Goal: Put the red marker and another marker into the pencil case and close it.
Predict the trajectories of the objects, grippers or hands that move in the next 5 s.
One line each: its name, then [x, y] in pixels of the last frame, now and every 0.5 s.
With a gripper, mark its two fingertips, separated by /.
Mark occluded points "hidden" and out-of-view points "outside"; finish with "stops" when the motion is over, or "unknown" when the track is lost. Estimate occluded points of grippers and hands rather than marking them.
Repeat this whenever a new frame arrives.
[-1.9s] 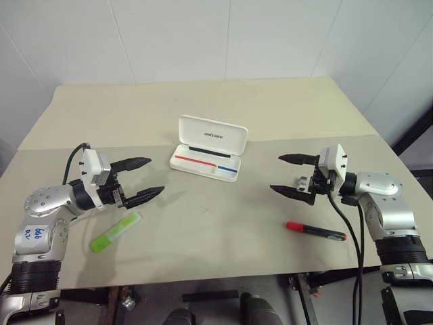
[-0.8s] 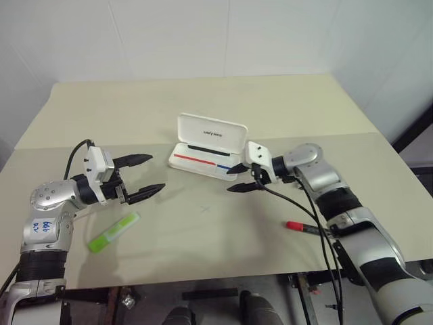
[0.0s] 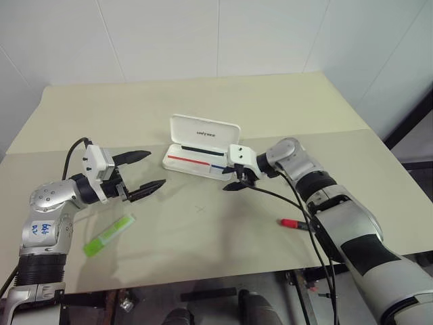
white pencil case: [202, 148] [196, 148] [215, 159] [229, 178] [235, 186] stops
red and black marker: [315, 230] [315, 230] [315, 230] [315, 230] [315, 230] [315, 230] [315, 230] [315, 230] [315, 230] [314, 233] [311, 213]
left gripper: [152, 152]/[166, 180] [147, 148]/[163, 176] [148, 148]/[164, 177] [150, 151]/[165, 179] [154, 155]/[168, 183] [155, 160]/[169, 187] [159, 165]/[172, 193] [173, 170]/[183, 199] [181, 175]/[186, 207] [179, 179]/[183, 213] [173, 178]/[176, 211]
right gripper: [222, 173]/[223, 189] [216, 177]/[215, 183] [239, 186]/[238, 192] [256, 206]/[256, 212] [259, 215]/[261, 223] [253, 216]/[258, 230] [280, 198]/[280, 222] [317, 208]/[313, 238] [318, 220]/[314, 249] [310, 226]/[307, 240] [307, 208]/[304, 217]

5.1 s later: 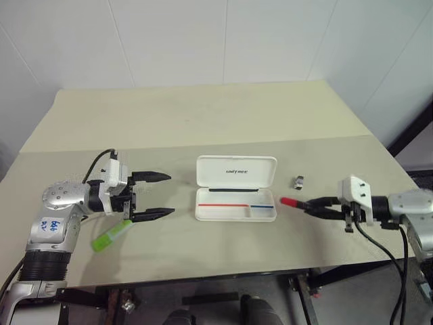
red and black marker: [311, 207] [257, 192] [252, 193] [247, 194] stops
green highlighter: [116, 232] [116, 232] [116, 232] [116, 232] [116, 232] [116, 232] [117, 231] [132, 219] [177, 198] [215, 205] [221, 210]
left gripper: [171, 177]/[175, 210] [150, 177]/[158, 207] [146, 177]/[156, 207] [142, 178]/[153, 208] [117, 207]/[133, 231] [110, 217]/[127, 239] [118, 223]/[128, 234] [134, 212]/[141, 221] [181, 191]/[185, 204] [218, 199]/[221, 213] [224, 202]/[226, 218]
right gripper: [306, 202]/[304, 211] [253, 188]/[253, 196] [244, 185]/[247, 206] [236, 183]/[241, 215] [271, 167]/[267, 199] [279, 160]/[270, 193] [278, 161]/[271, 196] [279, 168]/[275, 204] [288, 175]/[283, 208] [298, 179]/[289, 212] [299, 178]/[289, 210]

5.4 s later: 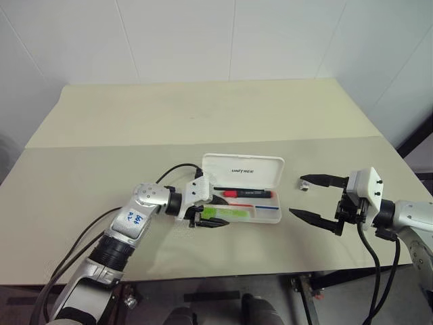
small gray and white eraser: [301, 183] [301, 183] [301, 183] [301, 183] [301, 183] [291, 189] [275, 202] [264, 207] [262, 211] stops
left gripper: [229, 204]/[229, 223] [215, 188]/[218, 216] [197, 176]/[202, 208] [186, 167]/[193, 201] [179, 160]/[187, 195] [183, 167]/[189, 201] [187, 176]/[191, 211] [190, 183]/[194, 218] [188, 181]/[193, 216] [179, 168]/[186, 200] [173, 174]/[174, 181]
right gripper: [300, 177]/[289, 209] [306, 178]/[290, 202] [315, 179]/[292, 192] [311, 179]/[295, 187] [305, 178]/[297, 183] [290, 186]/[285, 191] [268, 200]/[267, 206] [257, 204]/[256, 211] [256, 194]/[258, 222] [268, 173]/[266, 205] [293, 161]/[285, 192]

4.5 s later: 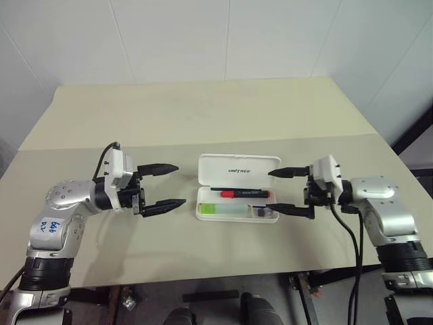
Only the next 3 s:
white pencil case: [237, 188] [237, 188] [237, 188] [238, 191] [239, 197] [240, 203] [240, 204]
left gripper: [179, 168]/[186, 200] [173, 174]/[174, 181] [188, 162]/[188, 164] [203, 164]/[204, 166] [210, 184]/[210, 187] [217, 204]/[217, 207] [215, 196]/[215, 198]
right gripper: [268, 173]/[266, 205] [293, 161]/[285, 192] [299, 157]/[289, 188] [298, 156]/[287, 187] [295, 159]/[283, 189] [292, 161]/[280, 192] [289, 161]/[277, 191]

